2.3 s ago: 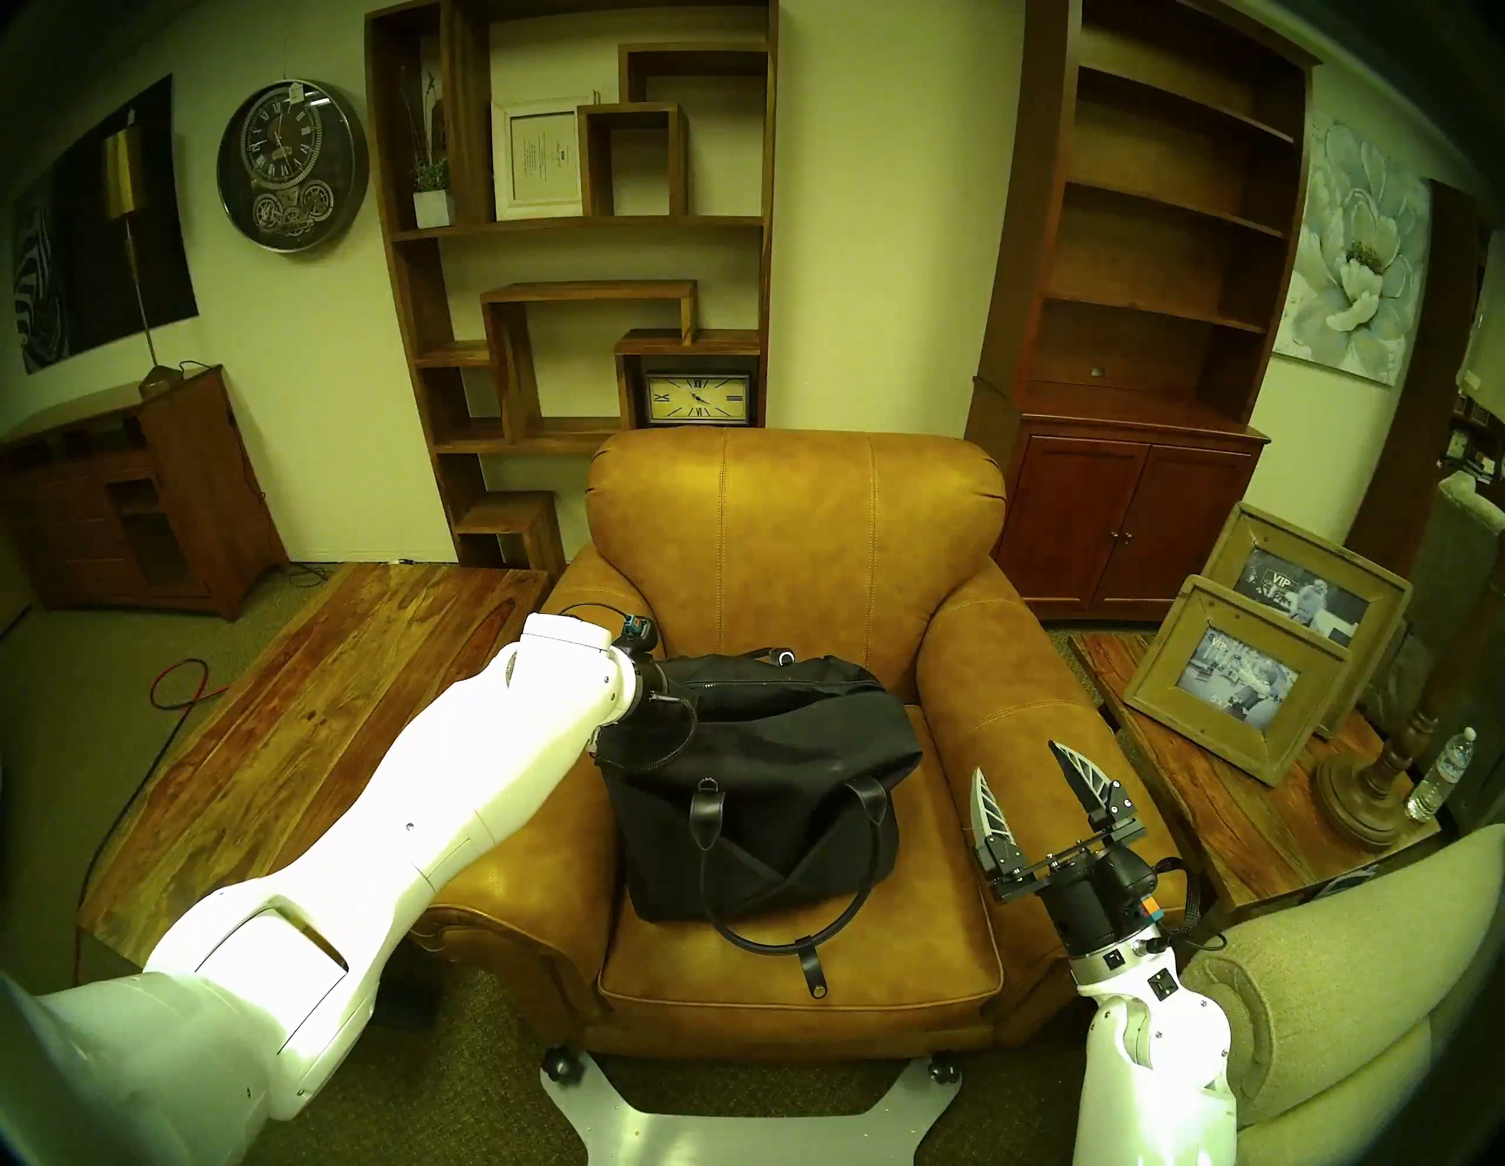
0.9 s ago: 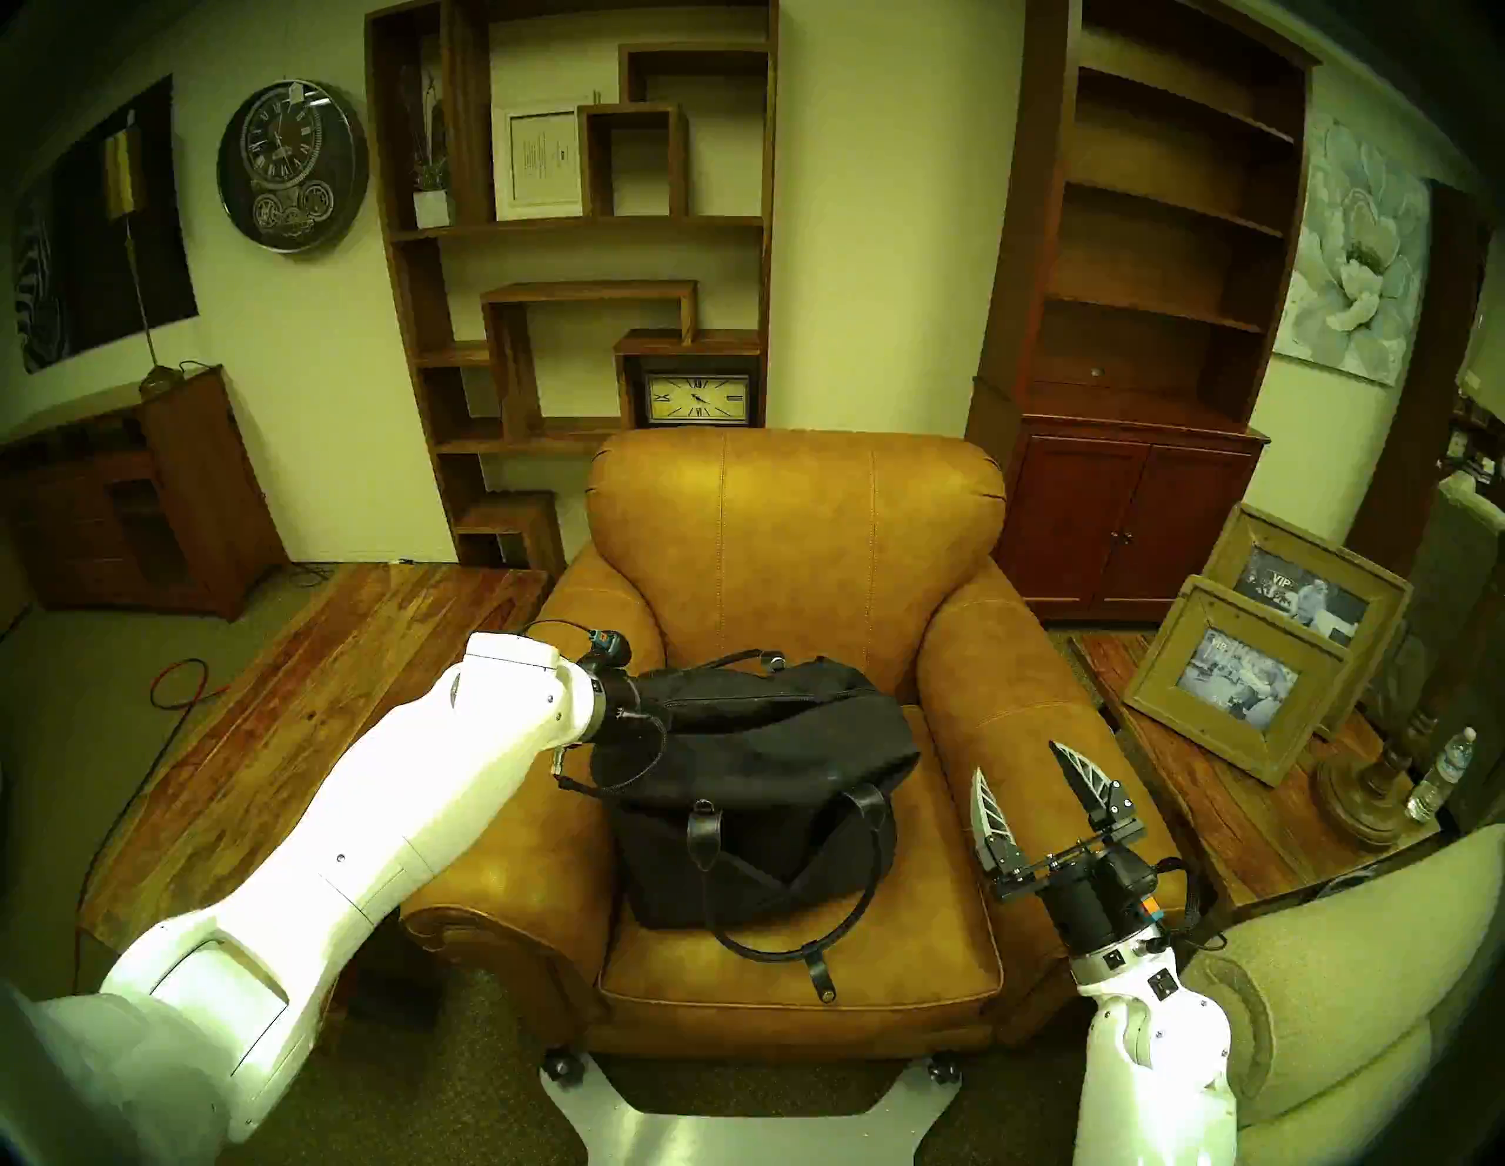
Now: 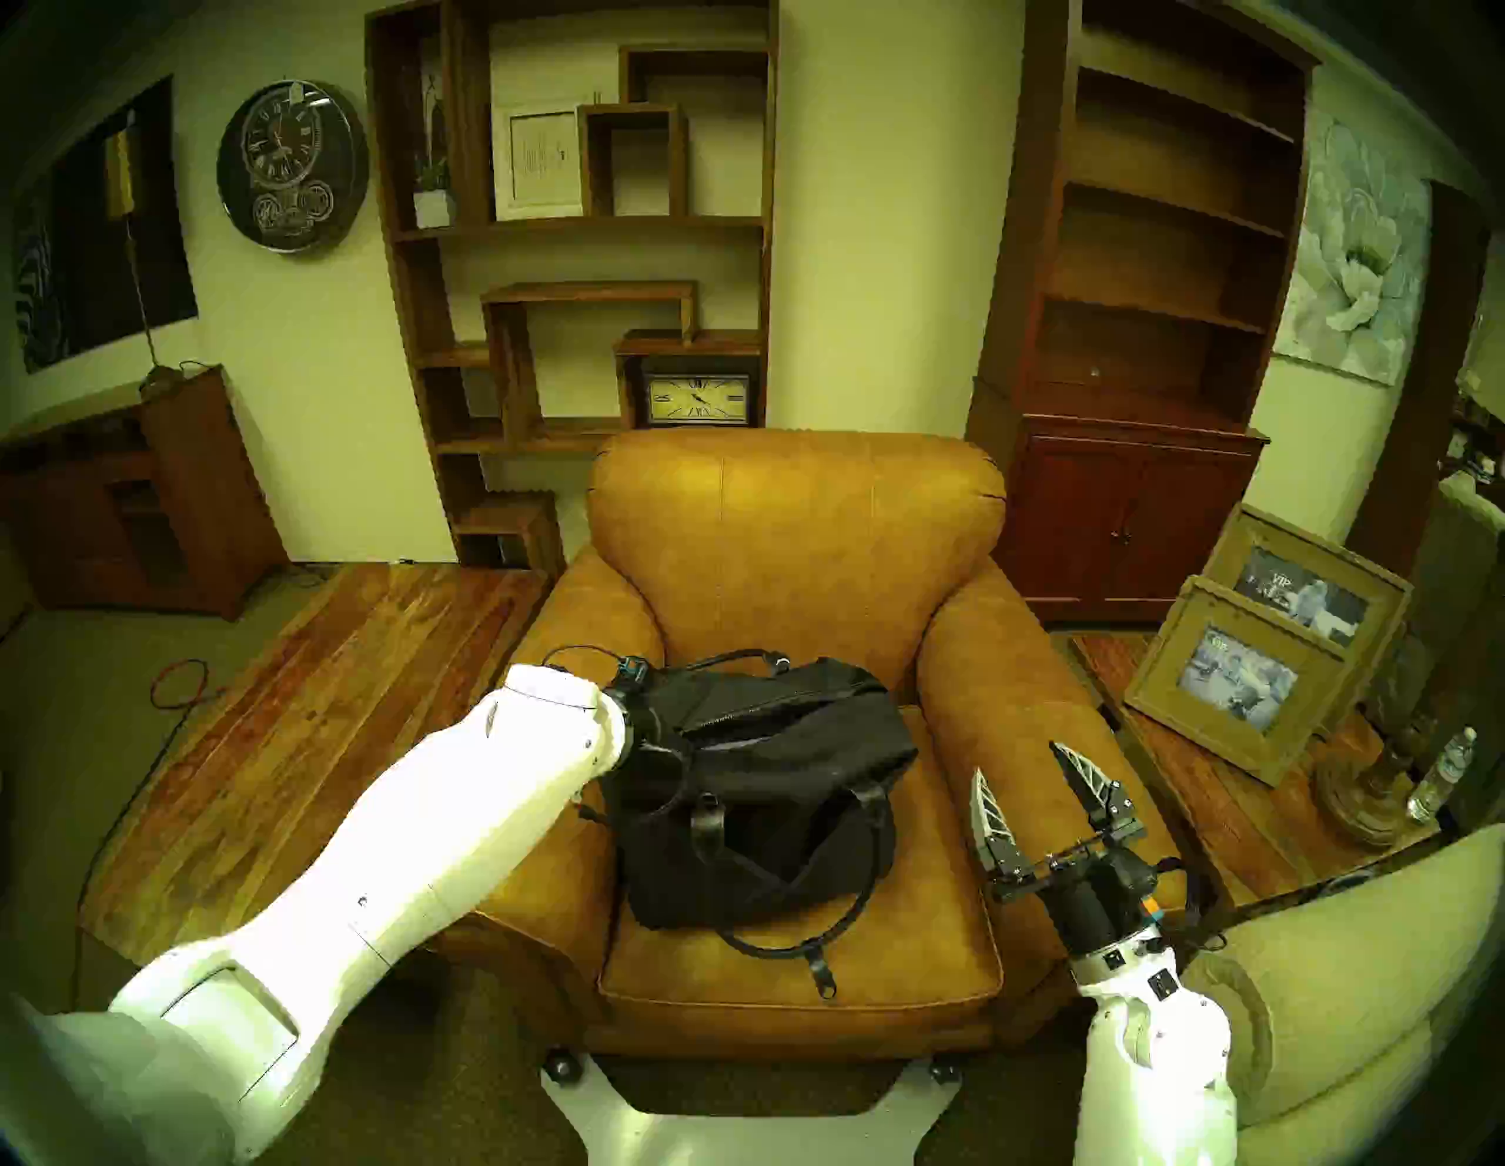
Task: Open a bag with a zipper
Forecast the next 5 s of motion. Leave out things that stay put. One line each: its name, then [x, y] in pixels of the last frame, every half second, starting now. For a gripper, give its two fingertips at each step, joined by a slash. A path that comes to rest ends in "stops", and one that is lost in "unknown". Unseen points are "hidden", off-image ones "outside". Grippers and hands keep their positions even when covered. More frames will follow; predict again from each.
robot's left gripper: [662, 729]/[681, 735] [664, 706]/[685, 714] [642, 724]/[695, 745] [643, 714]/[694, 734] [644, 691]/[694, 713] [639, 700]/[692, 723] [637, 706]/[691, 728] [632, 700]/[686, 721] [633, 701]/[685, 722] [615, 697]/[667, 720] [634, 705]/[639, 707]

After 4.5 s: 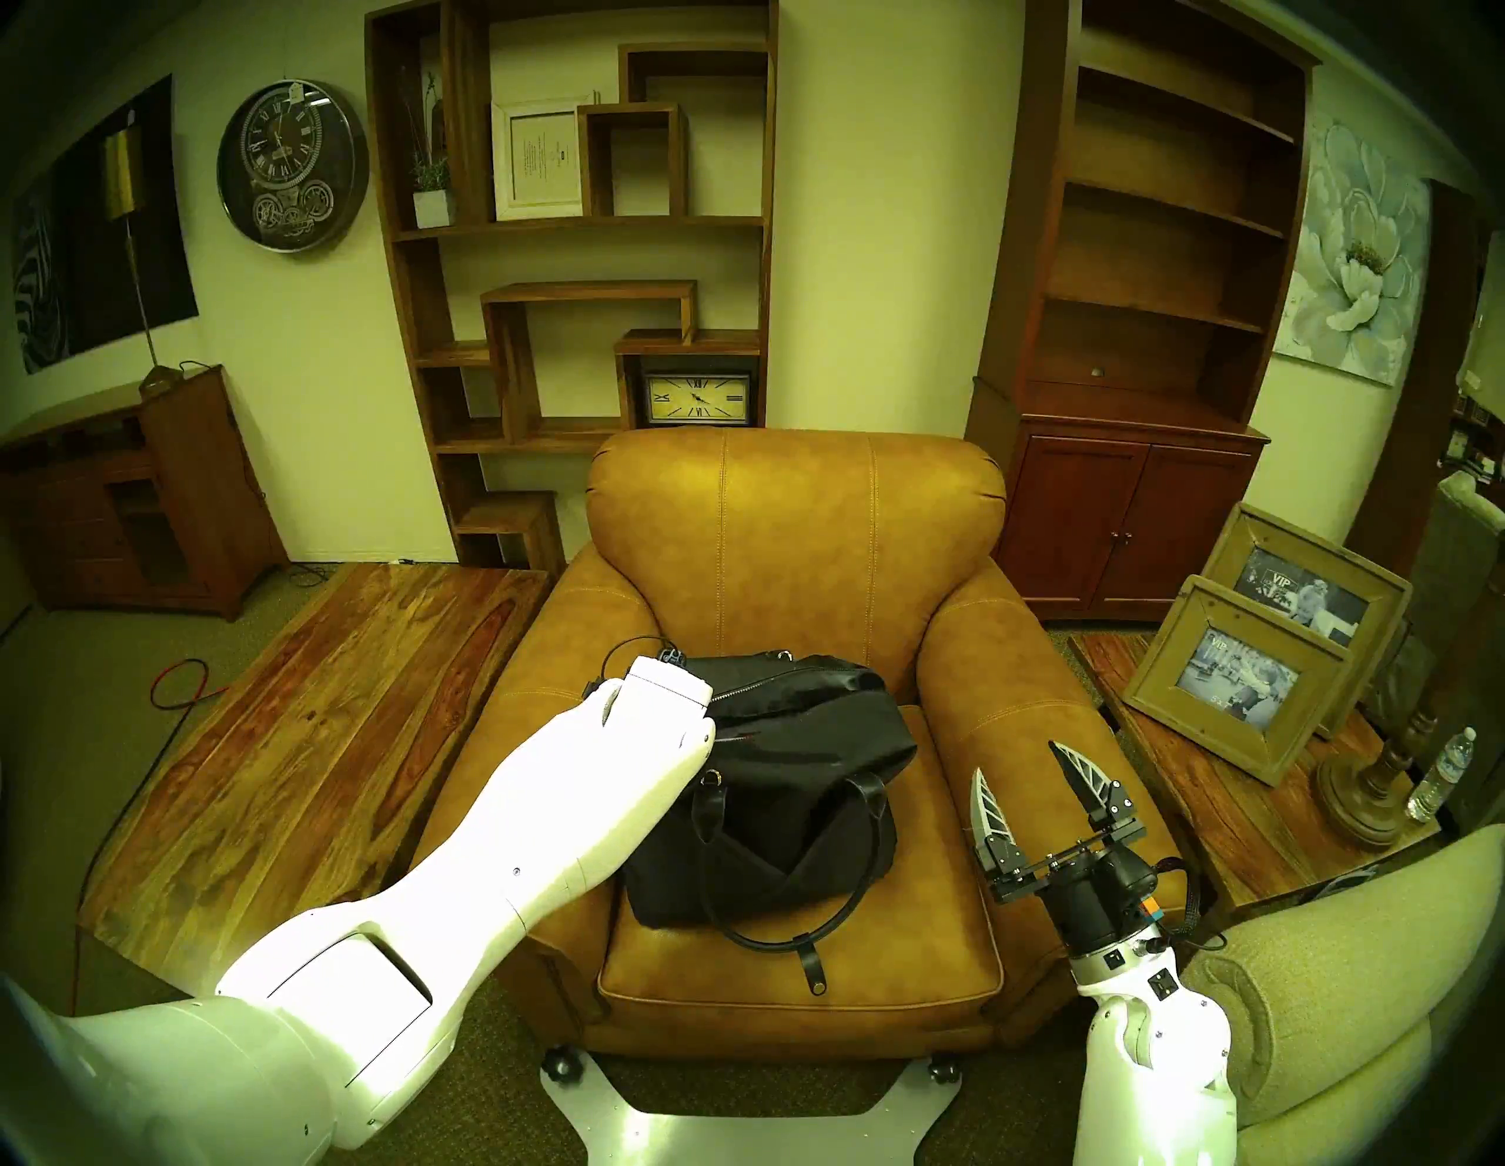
robot's left gripper: [615, 697]/[667, 720] [634, 705]/[639, 707] [632, 713]/[637, 714] [630, 714]/[635, 715] [624, 720]/[637, 723] [616, 727]/[653, 736] [598, 731]/[647, 744] [610, 727]/[639, 737] [610, 728]/[621, 732] [615, 731]/[618, 732] [609, 741]/[611, 742]

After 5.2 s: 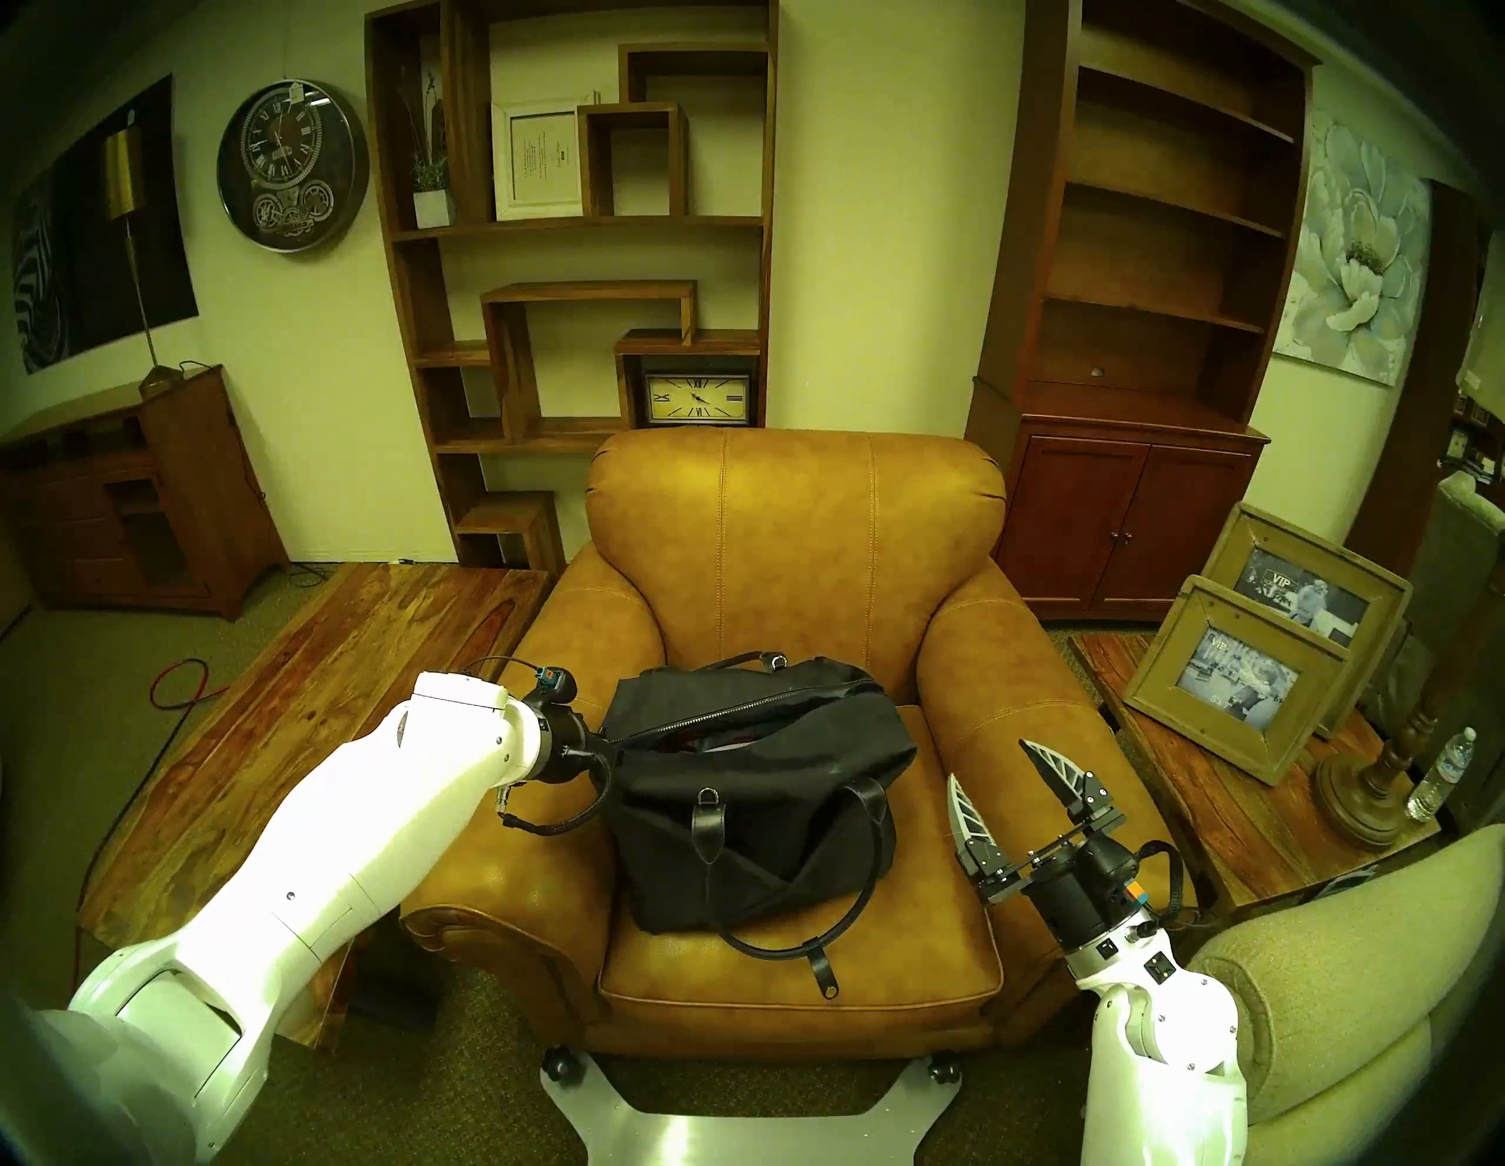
robot's left gripper: [605, 746]/[607, 746] [602, 745]/[604, 746] [599, 749]/[601, 749] [596, 750]/[598, 750] [591, 754]/[593, 754] [592, 748]/[594, 748] [594, 750]/[596, 750] [607, 771]/[609, 771] [606, 766]/[610, 767] [576, 780]/[623, 790] [586, 852]/[631, 871]
robot's right gripper: [1013, 739]/[945, 775] [890, 776]/[838, 832] [809, 766]/[769, 832] [789, 764]/[754, 825] [767, 756]/[738, 816] [756, 781]/[751, 796] [777, 773]/[774, 781] [797, 758]/[793, 766] [823, 739]/[819, 747] [960, 676]/[903, 713] [997, 698]/[933, 722]

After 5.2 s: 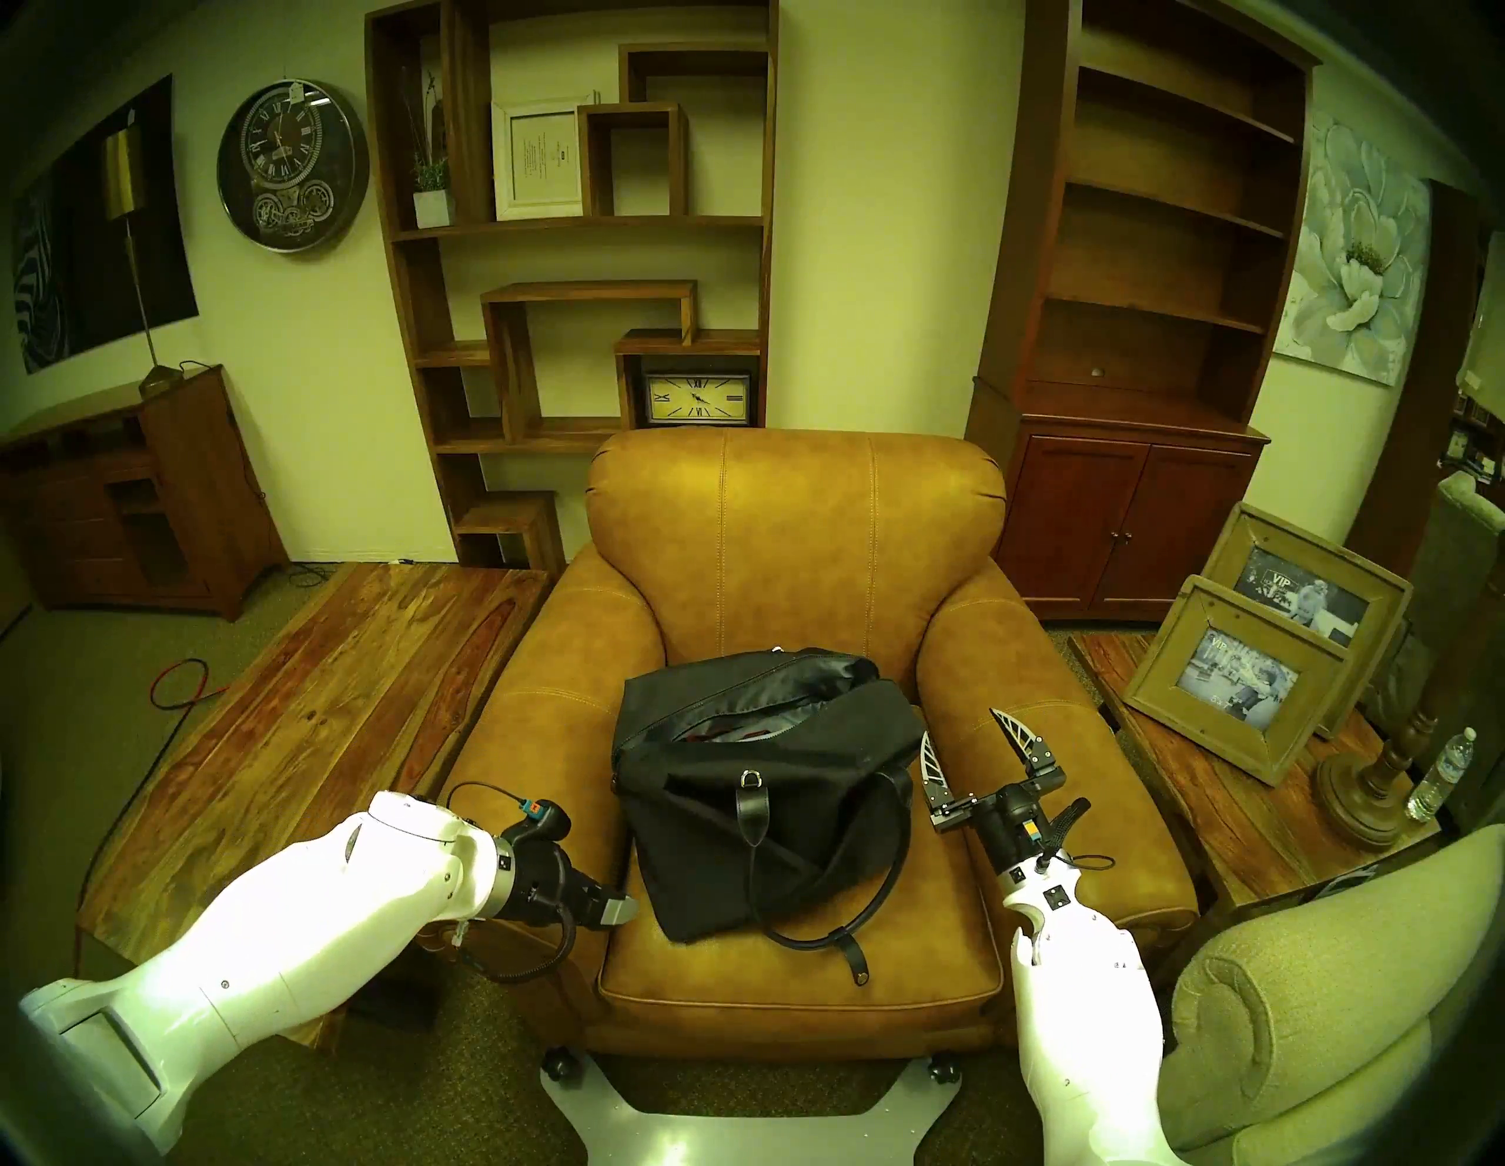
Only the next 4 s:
robot's left gripper: [597, 881]/[641, 904] [617, 914]/[658, 946] [626, 914]/[664, 955] [630, 898]/[664, 949] [616, 871]/[651, 925] [621, 853]/[657, 913] [616, 839]/[655, 902] stops
robot's right gripper: [985, 708]/[923, 732] [942, 754]/[882, 778] [922, 762]/[864, 786] [926, 773]/[865, 795] [919, 778]/[859, 798] [891, 813]/[836, 835] [906, 859]/[851, 877] [907, 890]/[851, 901] [906, 889]/[851, 899]

